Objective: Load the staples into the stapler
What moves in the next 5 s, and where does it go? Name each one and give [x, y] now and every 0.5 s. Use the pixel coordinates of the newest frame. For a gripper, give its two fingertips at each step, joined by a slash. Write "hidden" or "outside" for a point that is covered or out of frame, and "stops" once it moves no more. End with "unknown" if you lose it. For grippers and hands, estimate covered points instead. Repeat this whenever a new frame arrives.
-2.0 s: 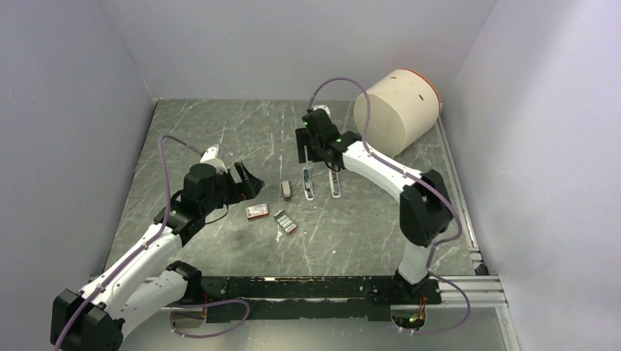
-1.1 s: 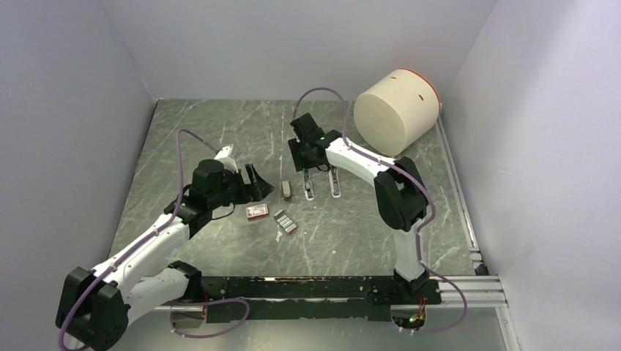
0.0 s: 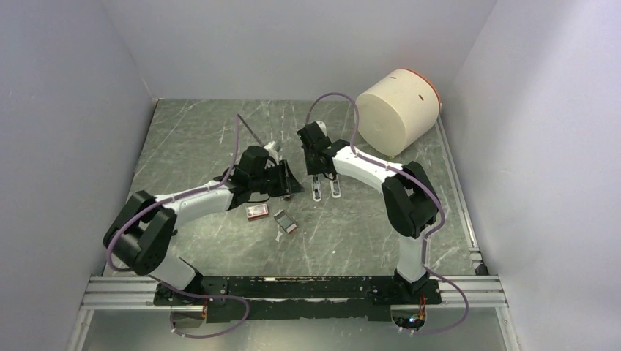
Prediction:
robot's left gripper: [296, 191]/[303, 189] [306, 198]/[309, 198] [308, 199]/[311, 198] [309, 197]/[310, 197] [308, 195]/[309, 195] [308, 195]/[309, 194] [306, 196]/[307, 195] [303, 196]/[304, 196] [302, 191]/[304, 191] [294, 182]/[301, 182] [285, 181]/[305, 183]
robot's right gripper: [312, 170]/[317, 169] [311, 170]/[316, 169] [309, 171]/[314, 170] [308, 172]/[313, 172] [309, 179]/[314, 178] [311, 188]/[316, 188] [311, 191]/[316, 191] [311, 193]/[316, 193] [309, 191]/[316, 190] [311, 171]/[327, 171] [324, 144]/[342, 143]

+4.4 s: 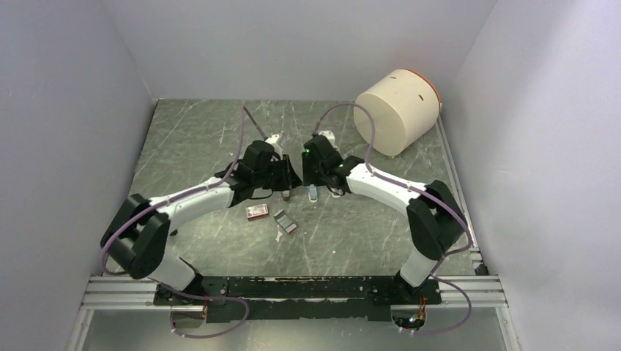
white stapler: [335, 172] [335, 172] [335, 172] [335, 172] [331, 167] [327, 160] [324, 157] [324, 158] [323, 161] [322, 164] [322, 166]
robot's left gripper: [297, 183]/[302, 183] [285, 180]/[305, 183] [286, 184]/[305, 186] [288, 186]/[306, 188] [312, 176]/[322, 175] [315, 178]/[320, 178] [315, 177]/[320, 176] [321, 177]/[322, 177] [320, 177]/[321, 177] [320, 177]/[321, 177] [314, 177]/[315, 176]
robot's right gripper: [306, 178]/[322, 177] [325, 143]/[344, 143] [328, 151]/[341, 150] [330, 149]/[338, 149] [330, 148]/[337, 148] [326, 134]/[333, 134] [323, 135]/[331, 135] [322, 136]/[330, 136] [320, 148]/[327, 148] [320, 161]/[327, 161] [320, 172]/[327, 172]

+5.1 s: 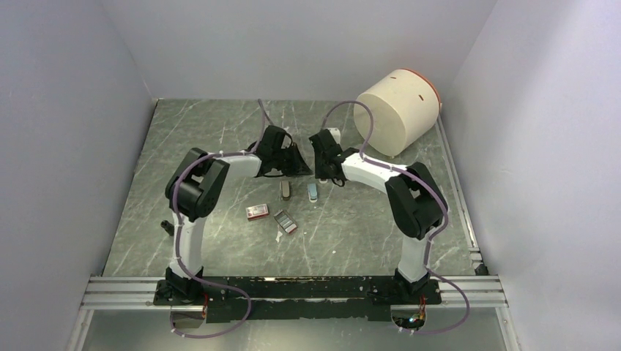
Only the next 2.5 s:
robot's left gripper: [311, 174]/[312, 173] [300, 160]/[302, 160] [286, 157]/[288, 157] [261, 158]/[280, 155] [202, 156]/[231, 153] [155, 158]/[189, 153]
robot's right gripper: [320, 174]/[327, 174] [320, 176]/[327, 176] [315, 168]/[327, 168] [324, 171]/[350, 170] [370, 163]/[401, 170] [391, 156]/[423, 166]

